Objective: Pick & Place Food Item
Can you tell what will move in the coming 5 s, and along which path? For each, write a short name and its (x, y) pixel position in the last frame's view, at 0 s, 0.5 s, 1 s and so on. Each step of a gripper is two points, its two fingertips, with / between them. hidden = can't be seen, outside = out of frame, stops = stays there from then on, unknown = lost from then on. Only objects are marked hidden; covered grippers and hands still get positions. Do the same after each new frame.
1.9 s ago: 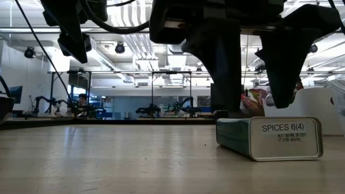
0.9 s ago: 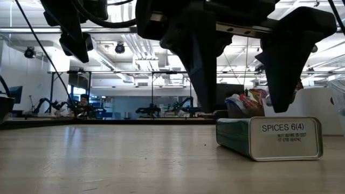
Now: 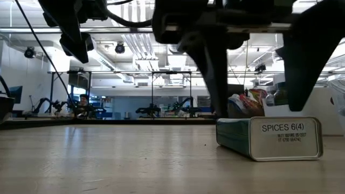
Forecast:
green spice tin: (269, 138) (260, 136) (253, 135) hidden hidden hidden hidden hidden hidden hidden hidden
robot's left gripper: (86, 63)/(79, 42) (86, 63)/(79, 42) (86, 63)/(79, 42) (93, 48)/(84, 20) outside outside outside outside outside outside outside
robot's right gripper: (224, 111)/(292, 107) (220, 140)/(290, 138) (214, 140)/(261, 142) outside/(189, 11) outside outside outside outside outside outside outside

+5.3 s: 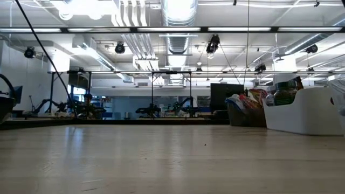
green spice tin: hidden hidden hidden hidden hidden hidden (240, 12) (272, 32) (298, 52) (302, 71) (306, 90)
robot's left gripper: outside outside outside outside outside outside outside outside outside (119, 1)/outside (119, 2)/outside
robot's right gripper: outside outside outside outside outside outside outside (283, 14)/(292, 17) (297, 42)/(306, 44) (307, 62)/(316, 62) (303, 79)/(311, 79)

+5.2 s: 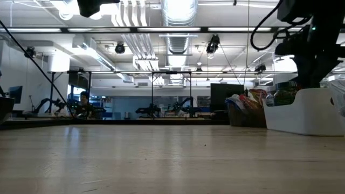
robot's left gripper: (119, 2)/outside (119, 3)/outside (118, 4)/outside (112, 7)/outside (107, 5)/outside (96, 31)/outside (95, 48)/(89, 20) (96, 56)/(87, 30) (95, 66)/(84, 42) (94, 67)/(80, 48) (95, 73)/(80, 57)
robot's right gripper: (303, 86)/(311, 86) (302, 96)/(309, 96) (301, 97)/(315, 97) (287, 73)/(304, 77) (269, 23)/(281, 36) outside/(276, 3) outside outside/(276, 15) (297, 7)/(277, 35) (295, 23)/(275, 46) (295, 25)/(274, 46)

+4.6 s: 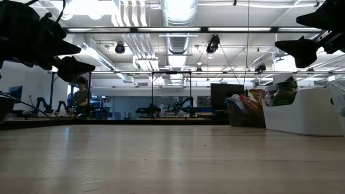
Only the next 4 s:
robot's left gripper: (94, 68)/(80, 50) (95, 73)/(80, 57) stops

